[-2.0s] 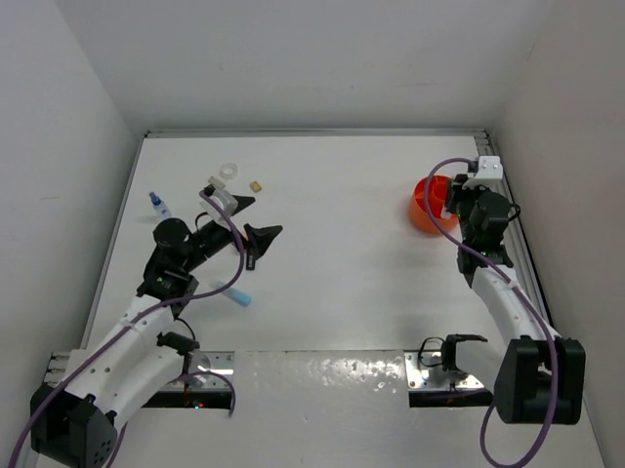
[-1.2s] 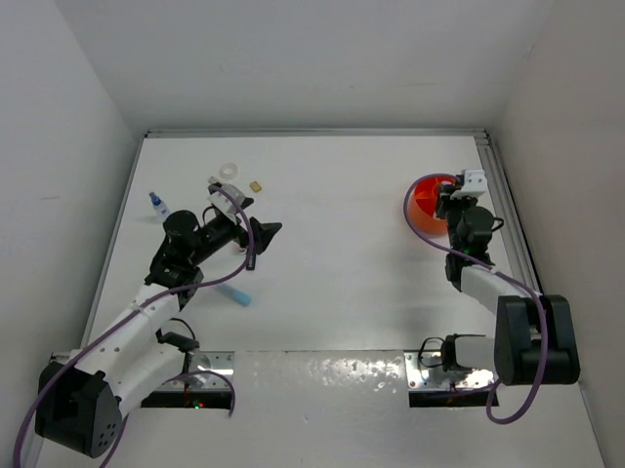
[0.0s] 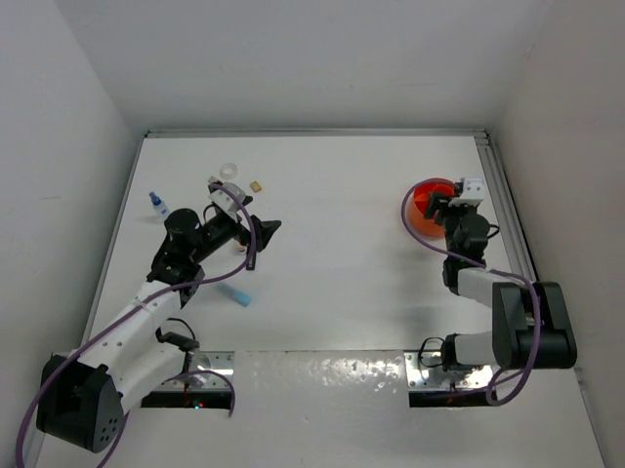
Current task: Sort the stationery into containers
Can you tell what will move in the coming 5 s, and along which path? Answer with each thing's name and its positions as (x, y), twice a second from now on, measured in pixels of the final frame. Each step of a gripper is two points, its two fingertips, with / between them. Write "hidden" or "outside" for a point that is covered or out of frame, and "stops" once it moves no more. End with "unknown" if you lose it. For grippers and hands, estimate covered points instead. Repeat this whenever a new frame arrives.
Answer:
black highlighter with pink cap: (251, 252) (251, 252) (251, 252) hidden hidden (292, 214) (300, 214) (304, 214) (306, 214) hidden hidden
robot's left gripper: (253, 199)/(279, 221) (250, 199)/(276, 216) (235, 243)/(253, 247) (244, 255)/(255, 258) (249, 258)/(255, 259) (267, 254)/(272, 256) (298, 220)/(302, 224) (302, 223)/(306, 228) (300, 222)/(304, 227) (290, 214)/(314, 241) (282, 221)/(307, 247)
robot's right gripper: (432, 192)/(454, 192) (438, 179)/(458, 179) (386, 215)/(399, 212) (367, 233)/(382, 228) (367, 235)/(383, 229) (354, 229)/(375, 221) (308, 212)/(330, 201) (305, 205)/(313, 202) (303, 202)/(305, 201) (366, 180)/(369, 180) (436, 186)/(439, 186)

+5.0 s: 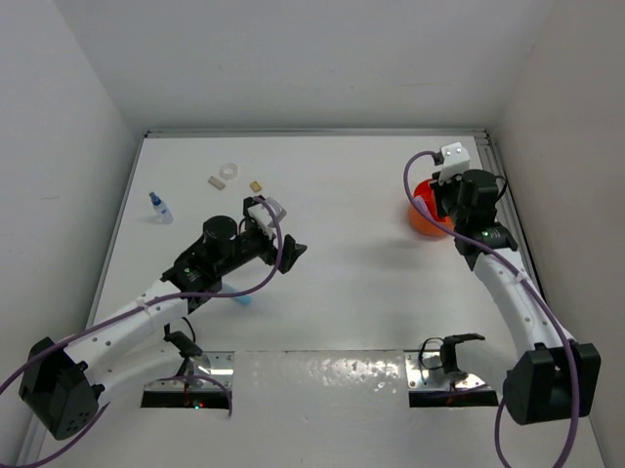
light blue highlighter: (233, 293) (233, 293) (233, 293) (233, 293) hidden hidden (291, 203) (302, 201) (303, 201) (325, 197) (396, 204)
robot's left gripper: (281, 221)/(306, 246) (276, 221)/(302, 244) (273, 221)/(298, 246) (241, 276)/(234, 305) (231, 287)/(224, 309) (238, 288)/(238, 293) (288, 207)/(291, 211) (303, 205)/(307, 208) (304, 205)/(307, 208) (292, 195)/(315, 220) (278, 208)/(303, 232)
robot's right gripper: (437, 188)/(440, 187) (431, 190)/(433, 189) (424, 204)/(441, 196) (420, 191)/(448, 178) (407, 199)/(435, 184) (402, 204)/(429, 190) (353, 185)/(375, 175) (302, 193)/(324, 183) (300, 190)/(304, 188) (332, 179)/(336, 178) (436, 182)/(441, 181)

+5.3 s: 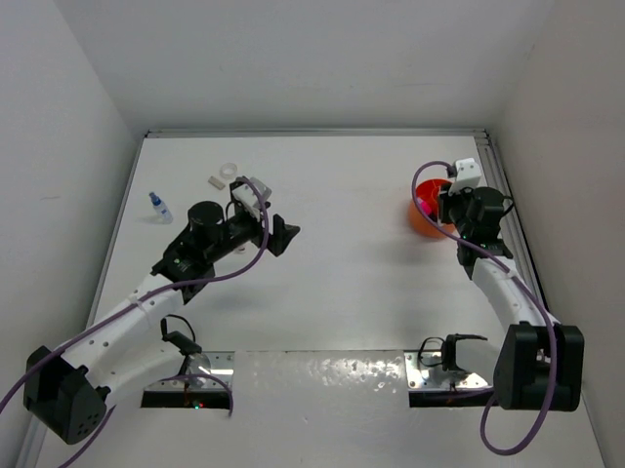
light blue highlighter: (441, 209) (440, 207) (437, 206) (424, 205) (422, 204) hidden hidden hidden hidden hidden hidden
robot's left gripper: (272, 205)/(299, 227) (271, 204)/(298, 226) (268, 202)/(295, 223) (260, 200)/(290, 218) (259, 210)/(267, 213) (222, 232)/(244, 234) (151, 240)/(181, 226) (150, 213)/(180, 206) (149, 205)/(173, 200) (153, 210)/(172, 207) (157, 209)/(171, 207)
robot's right gripper: (439, 195)/(443, 194) (437, 192)/(441, 191) (435, 200)/(443, 198) (434, 198)/(462, 191) (443, 199)/(452, 200) (393, 192)/(413, 189) (361, 190)/(381, 182) (335, 159)/(354, 148) (331, 157)/(351, 145) (333, 156)/(354, 143) (336, 155)/(357, 141)

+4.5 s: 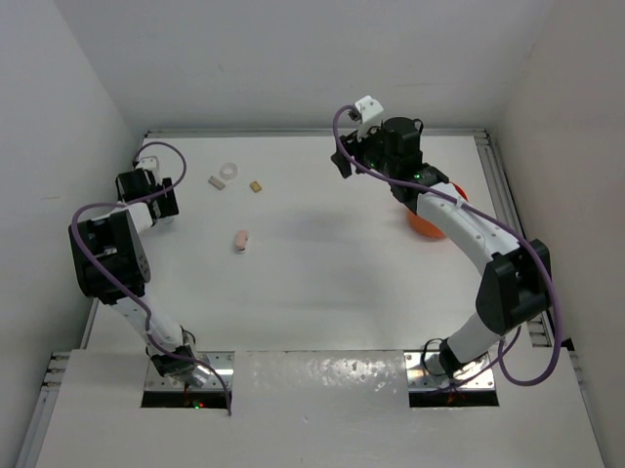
small clear bottle with blue cap: (160, 207) (160, 207) hidden hidden (160, 207) (160, 207) (160, 207) hidden (250, 209) (272, 235) (275, 235)
robot's left gripper: (153, 210)/(172, 207) (157, 209)/(170, 207) (157, 212)/(172, 210) (159, 219)/(177, 216) (163, 213)/(175, 210) (165, 213)/(174, 212) (166, 213)/(174, 211) (199, 189)/(205, 193) (268, 219)/(268, 227) (280, 243)/(279, 253) (284, 241)/(283, 250)
robot's right gripper: (333, 156)/(354, 143) (336, 155)/(357, 141) (338, 154)/(360, 140) (344, 156)/(366, 141) (348, 154)/(370, 139) (351, 154)/(374, 138) (354, 156)/(377, 140) (350, 166)/(371, 148) (302, 207)/(311, 184) (273, 234)/(278, 212) (268, 232)/(271, 218)

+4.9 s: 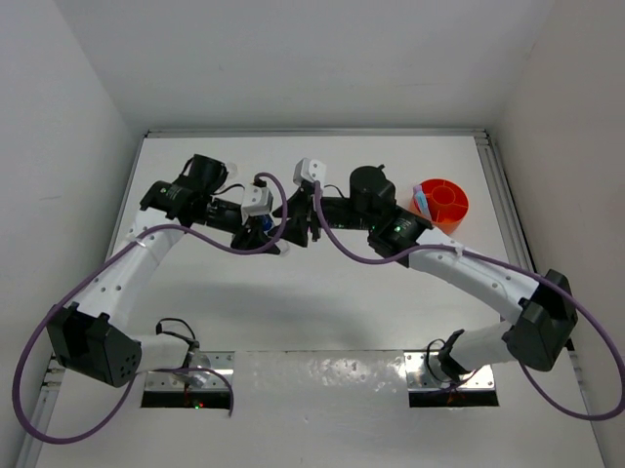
small clear bottle with blue cap: (274, 235) (275, 235) (276, 235) (305, 208) (394, 164) (447, 167) hidden hidden (442, 197) hidden hidden
robot's left gripper: (283, 241)/(282, 251) (284, 241)/(283, 250) (284, 241)/(284, 250) (282, 227)/(284, 260) (271, 228)/(280, 260) (248, 223)/(270, 244) (239, 220)/(264, 236) (230, 219)/(256, 231) (224, 234)/(245, 238) (235, 228)/(251, 231) (238, 244)/(244, 244)
robot's right gripper: (269, 232)/(272, 217) (265, 229)/(267, 218) (265, 226)/(265, 223) (287, 216)/(288, 213) (411, 127)/(414, 126) (453, 153)/(456, 153) (455, 169)/(457, 169) (443, 173)/(461, 175) (442, 163)/(469, 166) (434, 168)/(462, 168) (432, 178)/(460, 178)

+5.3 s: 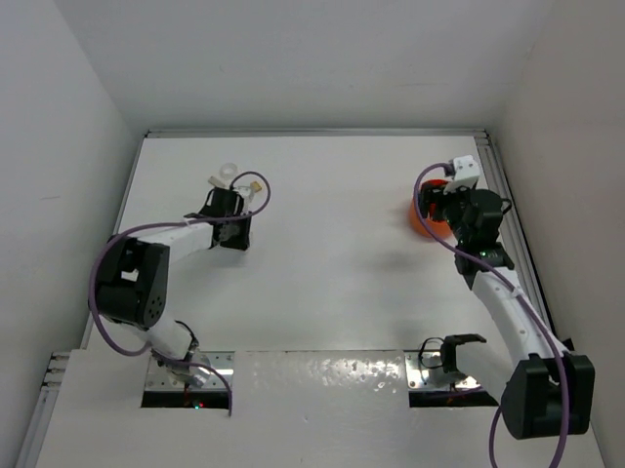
small pink stapler: (246, 240) (288, 240) (312, 240) (312, 237) (382, 196) hidden hidden hidden hidden hidden hidden
robot's left gripper: (244, 244)/(249, 245) (303, 243)/(304, 248) (313, 246)/(313, 251) (313, 242)/(313, 247) (286, 207)/(308, 231) (254, 217)/(283, 232) (247, 220)/(277, 232) (246, 219)/(276, 231) (245, 219)/(275, 230) (241, 203)/(245, 204) (224, 160)/(225, 160)
robot's right gripper: (416, 191)/(442, 185) (333, 227)/(341, 203) (315, 245)/(317, 227) (315, 241)/(316, 234) (374, 200)/(381, 197) (470, 194)/(477, 199) (463, 206)/(469, 211) (454, 211)/(458, 217) (445, 205)/(457, 217) (426, 192)/(431, 193) (395, 167)/(398, 167)

